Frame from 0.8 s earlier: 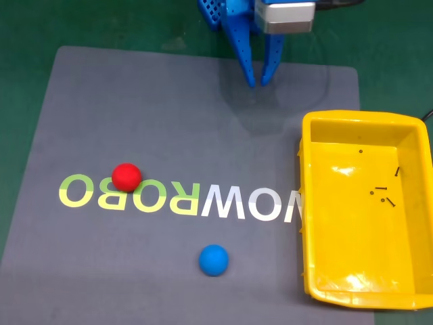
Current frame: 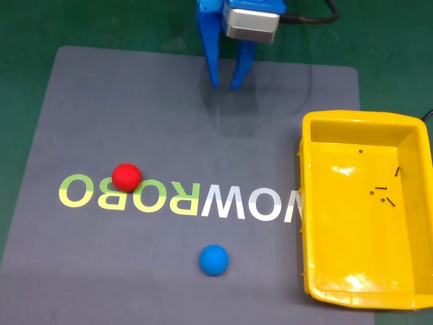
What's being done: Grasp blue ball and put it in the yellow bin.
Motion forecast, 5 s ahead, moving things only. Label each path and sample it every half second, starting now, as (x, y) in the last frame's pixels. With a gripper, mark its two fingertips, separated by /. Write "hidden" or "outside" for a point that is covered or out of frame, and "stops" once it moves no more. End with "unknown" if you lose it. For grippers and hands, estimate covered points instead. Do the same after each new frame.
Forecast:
blue gripper: (215, 86)/(233, 89) (209, 87)/(232, 91) (203, 88)/(231, 94) (195, 91)/(239, 99) (183, 105)/(250, 113) (164, 153)/(239, 158) (167, 192)/(242, 196) (173, 223)/(246, 229) (181, 245)/(239, 251) (190, 253)/(230, 256) (220, 258)/(255, 259)

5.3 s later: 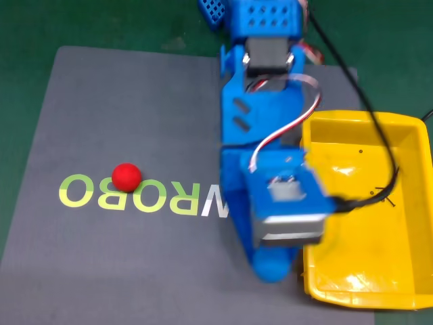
blue ball: (272, 264) (343, 215) (415, 165) (404, 182) (393, 200) (387, 212) stops
blue gripper: (255, 266)/(290, 263) (326, 222)/(362, 212) (396, 177)/(432, 162) (361, 152)/(392, 142) (325, 127)/(351, 121) (267, 103)/(285, 101) (212, 96)/(221, 95) (212, 98)/(221, 98) (216, 83)/(225, 83) stops

